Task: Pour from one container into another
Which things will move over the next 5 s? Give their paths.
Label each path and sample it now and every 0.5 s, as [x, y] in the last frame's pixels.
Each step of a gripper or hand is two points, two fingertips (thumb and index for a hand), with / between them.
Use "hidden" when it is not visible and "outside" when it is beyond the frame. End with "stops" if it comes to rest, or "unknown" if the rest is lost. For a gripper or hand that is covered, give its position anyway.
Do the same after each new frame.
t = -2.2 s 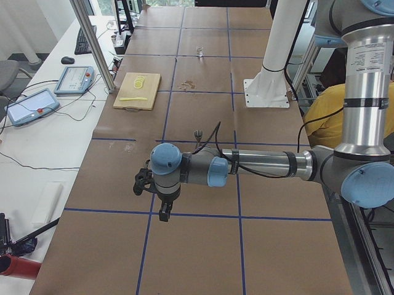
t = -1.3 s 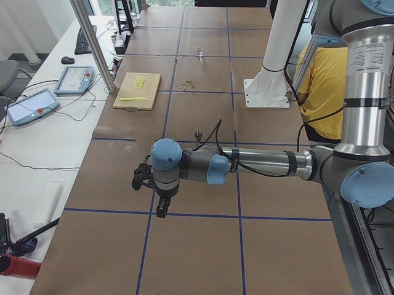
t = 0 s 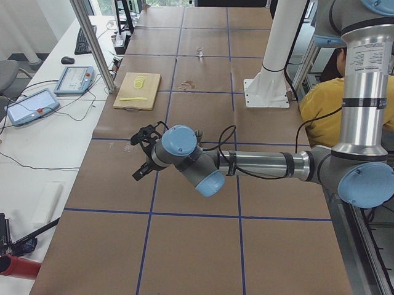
hand on the left: outside outside outside outside [352, 80]/[350, 76] [349, 82]/[348, 77] [346, 82]/[343, 76] [345, 79]/[341, 72] [348, 77]/[344, 71] stops
robot's left gripper: [139, 174]/[157, 160] [144, 143]/[162, 130] [161, 113]/[173, 99] [171, 109]/[177, 94] [179, 123]/[181, 108] [185, 133]/[187, 119] [190, 137]/[192, 124] [193, 140]/[195, 127] [194, 142]/[196, 129] [194, 145]/[197, 133] [195, 146]/[197, 135]

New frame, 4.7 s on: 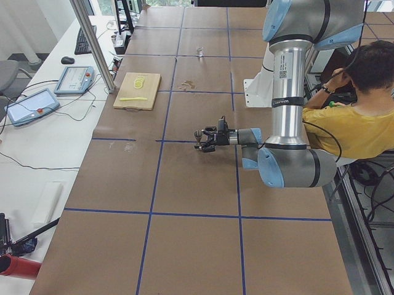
steel jigger: [198, 140] [198, 140] [198, 140] [198, 140] [198, 140] [198, 140] [198, 140] [198, 140] [198, 137] [198, 134] [197, 128]
hand on the left: [348, 75]/[344, 69] [348, 76]/[344, 69] [344, 81]/[342, 75] [339, 87]/[339, 81] [334, 93]/[336, 87] outside outside outside outside outside [330, 103]/[327, 96]
robot's left gripper: [194, 147]/[196, 134] [196, 146]/[197, 137] [197, 145]/[198, 138] [197, 146]/[198, 138] [197, 146]/[198, 138] [197, 145]/[199, 138] [197, 145]/[198, 138] [196, 145]/[197, 138] [196, 143]/[196, 139] [195, 140]/[196, 137] [196, 132]/[197, 129]

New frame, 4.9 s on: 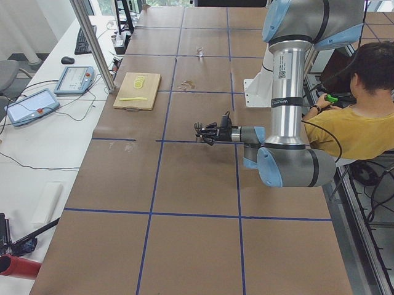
steel jigger: [198, 132] [194, 115] [190, 97] [186, 82] hidden hidden hidden hidden hidden hidden hidden
hand on the left: [331, 103]/[327, 95] [330, 103]/[326, 97] [329, 103]/[325, 98] [329, 104]/[325, 99] [332, 103]/[331, 98] [336, 102]/[337, 97] [337, 102]/[339, 97] [329, 105]/[328, 101] [320, 108]/[318, 104] outside outside
robot's left gripper: [196, 134]/[197, 131] [197, 120]/[198, 117] [189, 102]/[191, 101] [183, 80]/[187, 80] [187, 65]/[190, 65] [188, 59]/[191, 59] stops
robot's right gripper: [191, 6]/[190, 1] [191, 6]/[190, 1] [191, 6]/[190, 1] [191, 6]/[190, 1] [190, 5]/[189, 0] [189, 6]/[189, 2] [193, 15]/[193, 12] [196, 30]/[198, 25] [197, 40]/[200, 34] [195, 47]/[198, 40] [196, 50]/[198, 43]

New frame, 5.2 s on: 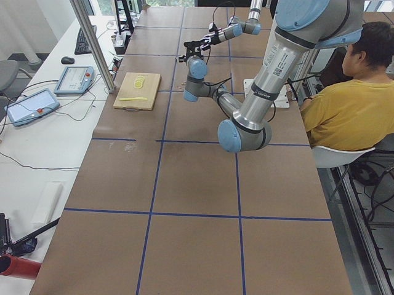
robot's right gripper: [197, 51]/[199, 44] [198, 53]/[199, 46] [198, 55]/[199, 48] [198, 57]/[199, 49] [197, 56]/[198, 51] [197, 56]/[197, 52] [195, 54]/[195, 50] [192, 49]/[192, 45] [191, 46]/[190, 41] [185, 46]/[183, 41] [181, 39]/[179, 34]

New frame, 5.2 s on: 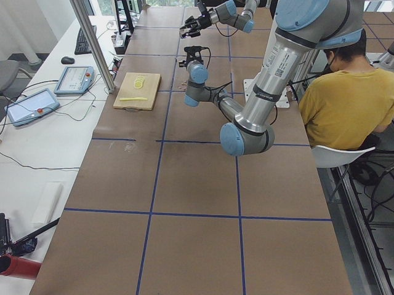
robot's right gripper: [181, 37]/[179, 32] [180, 36]/[177, 30] [180, 39]/[178, 32] [181, 40]/[179, 33] [182, 41]/[179, 34] [184, 43]/[181, 36] stops

